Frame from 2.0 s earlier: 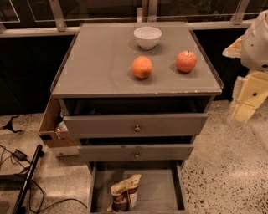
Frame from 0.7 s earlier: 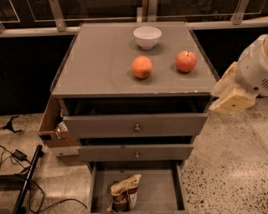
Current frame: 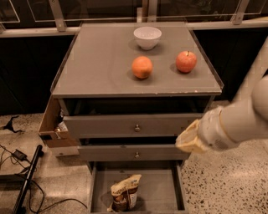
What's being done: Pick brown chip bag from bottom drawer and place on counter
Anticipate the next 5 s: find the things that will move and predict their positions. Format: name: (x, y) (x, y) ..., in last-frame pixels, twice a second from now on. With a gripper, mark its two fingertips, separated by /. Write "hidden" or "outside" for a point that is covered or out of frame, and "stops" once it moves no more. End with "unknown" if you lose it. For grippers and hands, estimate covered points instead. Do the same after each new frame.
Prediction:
robot gripper with yellow fingers: (176, 145)/(177, 140) (173, 146)/(174, 141) (172, 155)/(173, 150) (162, 172)/(163, 167) (153, 185)/(154, 181) (152, 188)/(153, 184) (152, 193)/(152, 189) (148, 197)/(150, 193) (145, 199)/(147, 195) (140, 211)/(151, 183) (139, 212)/(152, 180)

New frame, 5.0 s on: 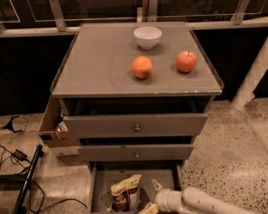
brown chip bag: (125, 194) (125, 194) (125, 194) (124, 193) (124, 192) (126, 187) (134, 172) (135, 168) (132, 170) (128, 169) (119, 167)
robot gripper with yellow fingers: (139, 212)/(152, 180) (132, 212)/(146, 179) (127, 209)/(140, 177) (121, 204)/(133, 178) (119, 200)/(127, 183) (121, 191)/(126, 183) (129, 175)/(132, 169) (129, 172)/(133, 165) (128, 174)/(131, 167) (123, 174)/(126, 167) (114, 173)/(117, 165)

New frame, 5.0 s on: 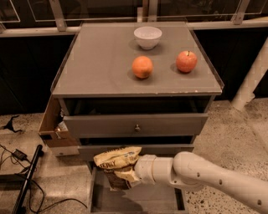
brown chip bag: (119, 167) (113, 154) (111, 152) (102, 134) (85, 104) (66, 77) (59, 68) (52, 40) (55, 29) (62, 26) (72, 31)
robot gripper with yellow fingers: (114, 173)/(117, 165) (108, 162)/(111, 153) (106, 160)/(109, 151) (98, 144)/(100, 134) (80, 115)/(84, 104) (61, 90)/(66, 78) (54, 79)/(59, 68) (46, 48)/(52, 38) (49, 35)/(55, 26) (57, 31)/(62, 23) (68, 36)/(73, 28)

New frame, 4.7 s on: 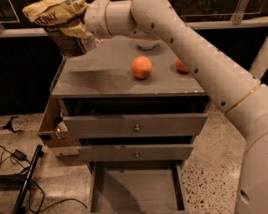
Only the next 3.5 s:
brown chip bag: (64, 25) (76, 33) (88, 41) (90, 43) (89, 46) (86, 48) (84, 50) (83, 50)
robot gripper with yellow fingers: (60, 30)/(65, 22) (72, 39)/(77, 31) (84, 48)/(88, 40) (88, 51)/(91, 42) (87, 56)/(89, 46) (84, 61)/(86, 50) (82, 64)/(85, 52) (84, 70)/(85, 45)

